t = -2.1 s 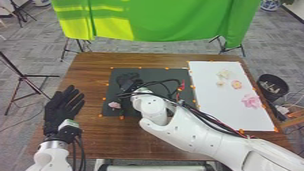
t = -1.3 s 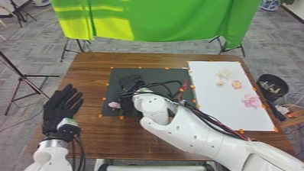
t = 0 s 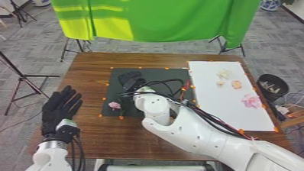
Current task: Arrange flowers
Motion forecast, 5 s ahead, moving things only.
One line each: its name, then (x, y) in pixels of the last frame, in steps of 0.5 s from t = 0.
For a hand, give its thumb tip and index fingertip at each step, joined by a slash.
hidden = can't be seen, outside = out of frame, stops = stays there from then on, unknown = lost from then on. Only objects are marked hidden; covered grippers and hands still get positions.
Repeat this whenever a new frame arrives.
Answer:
left robot hand: (56, 92)/(69, 86) (55, 93)/(69, 87) (55, 94)/(68, 88) (53, 95)/(68, 89) (48, 97)/(65, 90) (39, 97)/(59, 89) (29, 96)/(51, 87) (35, 98)/(55, 90) (41, 100)/(59, 92) (45, 101)/(63, 94) (46, 101)/(63, 94)
right robot hand: (125, 93)/(120, 85) (125, 94)/(120, 85) (126, 96)/(122, 88) (128, 93)/(124, 85) (134, 83)/(130, 74) (177, 86)/(175, 77) (229, 92)/(231, 85) (228, 95)/(231, 88) (227, 98)/(232, 92) (223, 99)/(228, 94) (203, 94)/(207, 89)

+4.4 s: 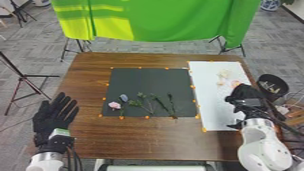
large pink flower: hidden hidden hidden (251, 101) (244, 100) (237, 99) (211, 98) (179, 99) (148, 99) (141, 99) (141, 102)
left robot hand: (45, 101)/(63, 94) (46, 101)/(63, 94) (47, 101)/(64, 95) (48, 102)/(64, 95) (48, 102)/(64, 95) (48, 103)/(65, 96) (49, 103)/(66, 96) (51, 103)/(67, 96) (52, 102)/(68, 96) (56, 103)/(71, 97) (56, 102)/(71, 96)
right robot hand: (227, 100)/(232, 95) (207, 95)/(211, 90) (188, 90)/(190, 84) (168, 85)/(170, 78) (197, 95)/(200, 87) (226, 104)/(231, 96) (209, 106)/(212, 96) (180, 106)/(181, 95) (152, 105)/(149, 94) (146, 104)/(142, 93) (147, 103)/(143, 92)

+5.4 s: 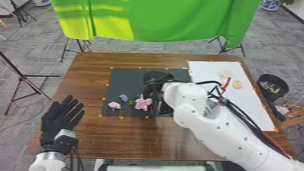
left robot hand: (56, 102)/(70, 96) (55, 103)/(69, 97) (54, 104)/(70, 97) (56, 104)/(71, 97) (55, 103)/(71, 96) (54, 98)/(70, 91) (57, 95)/(72, 88) stops
right robot hand: (147, 99)/(145, 89) (196, 91)/(194, 83) (223, 88)/(222, 81) (221, 92)/(219, 86) (214, 92)/(216, 87) (169, 87)/(170, 82) (154, 93)/(153, 87) (150, 100)/(148, 94) (150, 100)/(147, 94) (150, 100)/(146, 95) (151, 100)/(142, 94)

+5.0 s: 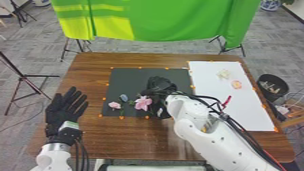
peach flower: (237, 85) (237, 85) (237, 85) (237, 85) (237, 85) (237, 85) (237, 85) (237, 85) (237, 89) (227, 93) (185, 84)
right robot hand: (151, 100)/(142, 94) (151, 100)/(147, 95) (152, 100)/(142, 92) (152, 101)/(146, 93) (154, 100)/(147, 93) (166, 98)/(161, 92) (216, 94)/(213, 88) (243, 92)/(242, 85) (235, 93)/(237, 87) (222, 94)/(226, 88) (180, 85)/(184, 80)

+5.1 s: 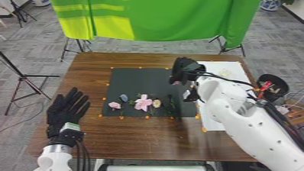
peach flower: (176, 81) (169, 90) (167, 96) stops
white flower: (224, 75) (224, 75) (224, 75) hidden hidden hidden hidden hidden (220, 85) (211, 89) (197, 94)
right robot hand: (171, 83)/(174, 77) (165, 94)/(167, 86) (163, 96)/(164, 86) (174, 93)/(175, 83) (193, 90)/(193, 82) (211, 88)/(212, 81) (216, 86)/(216, 79) (212, 87)/(210, 74) (217, 93)/(211, 78) (213, 99)/(208, 85) (200, 102)/(196, 90)

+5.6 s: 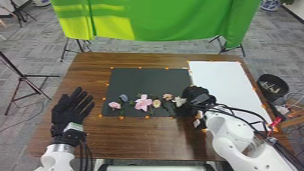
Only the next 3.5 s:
white flower: (180, 101) (182, 100) (184, 103) stops
left robot hand: (65, 95)/(80, 88) (63, 96)/(78, 89) (62, 94)/(76, 87) (50, 89)/(65, 81) (34, 83)/(49, 75) (26, 84)/(44, 75) stops
right robot hand: (184, 105)/(183, 95) (186, 104)/(183, 89) (195, 84)/(198, 70) (214, 59)/(213, 51) (233, 44)/(218, 42) (230, 45)/(215, 44) (231, 50)/(215, 49) (232, 51)/(216, 50)

